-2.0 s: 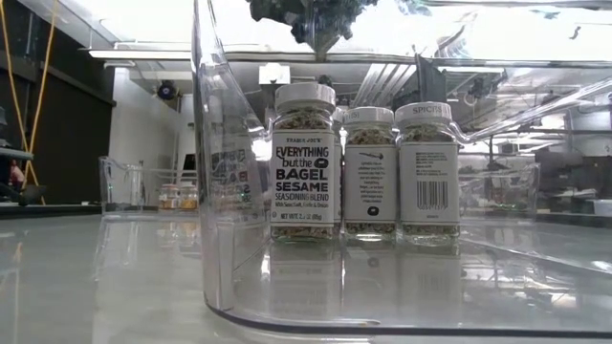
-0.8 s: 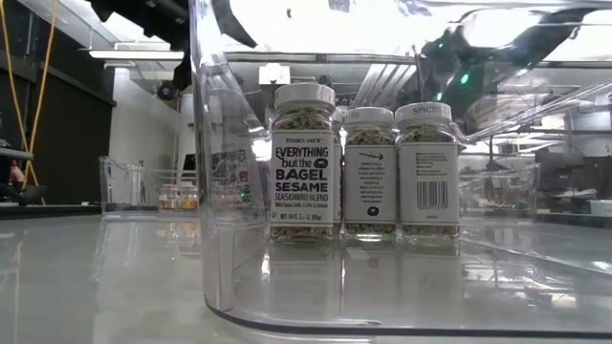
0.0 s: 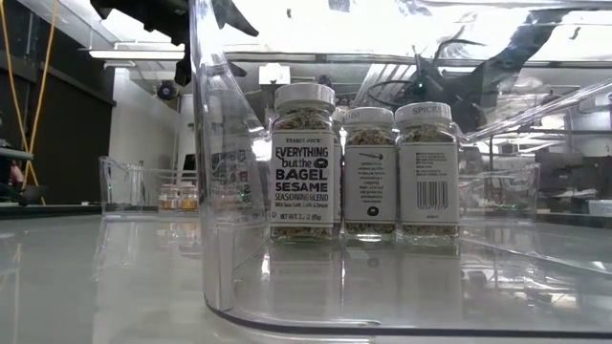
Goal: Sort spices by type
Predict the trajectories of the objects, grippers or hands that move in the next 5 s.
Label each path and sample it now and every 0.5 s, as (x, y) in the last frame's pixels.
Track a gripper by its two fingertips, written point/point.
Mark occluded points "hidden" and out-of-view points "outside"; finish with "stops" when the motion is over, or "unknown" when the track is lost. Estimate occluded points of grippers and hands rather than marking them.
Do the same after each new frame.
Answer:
robot's left gripper: (243, 73)/(254, 36) (243, 73)/(254, 37) (243, 73)/(254, 37) (243, 74)/(253, 39) (242, 78)/(253, 46) (239, 82)/(250, 52) (237, 86)/(247, 53) stops
robot's right gripper: (413, 176)/(427, 178) (410, 181)/(431, 184) (409, 172)/(431, 175) (407, 124)/(425, 134) (489, 25)/(504, 67) outside outside outside outside outside outside

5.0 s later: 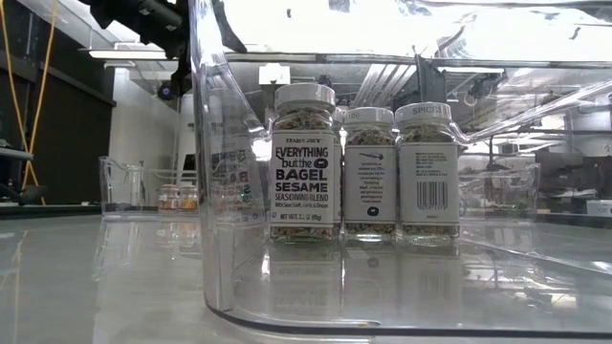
robot's right gripper: outside outside outside outside outside outside outside (465, 68)/(477, 72) (451, 153)/(463, 151) (439, 175)/(452, 172) (433, 176)/(448, 175)

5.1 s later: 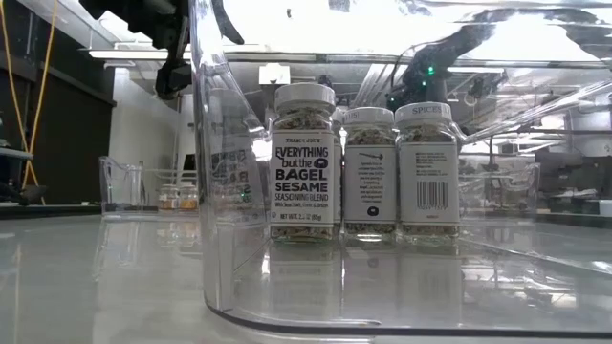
robot's left gripper: (226, 87)/(238, 46) (226, 87)/(239, 45) (226, 87)/(239, 45) (224, 87)/(236, 45) (224, 87)/(236, 45) (223, 78)/(228, 35) (192, 47)/(191, 29) (180, 74)/(180, 74) stops
robot's right gripper: (433, 176)/(448, 175) (421, 176)/(442, 177) (412, 149)/(431, 150) (439, 160)/(441, 160) (437, 183)/(438, 183) (435, 177)/(435, 177) (434, 110)/(434, 110) (462, 75)/(462, 75) (402, 29)/(402, 29) (481, 12)/(481, 12) (464, 58)/(464, 58)

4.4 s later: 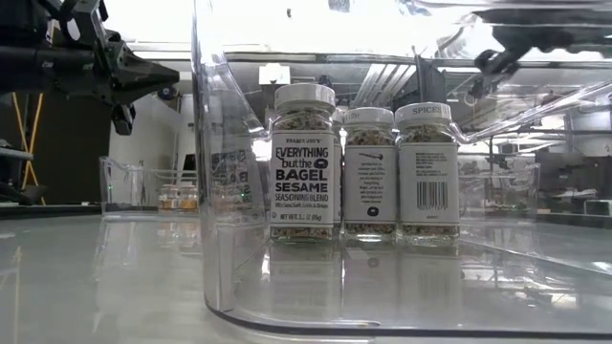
robot's left gripper: (180, 78)/(180, 77) (180, 78)/(180, 77) (180, 78)/(180, 77) (180, 80)/(180, 79) (164, 66)/(164, 65) (163, 85)/(163, 85) stops
robot's right gripper: (472, 4)/(472, 4) (462, 52)/(462, 52) (471, 111)/(471, 111) (488, 132)/(487, 132) (493, 57)/(493, 57) (491, 72)/(491, 72) (491, 77)/(491, 78) stops

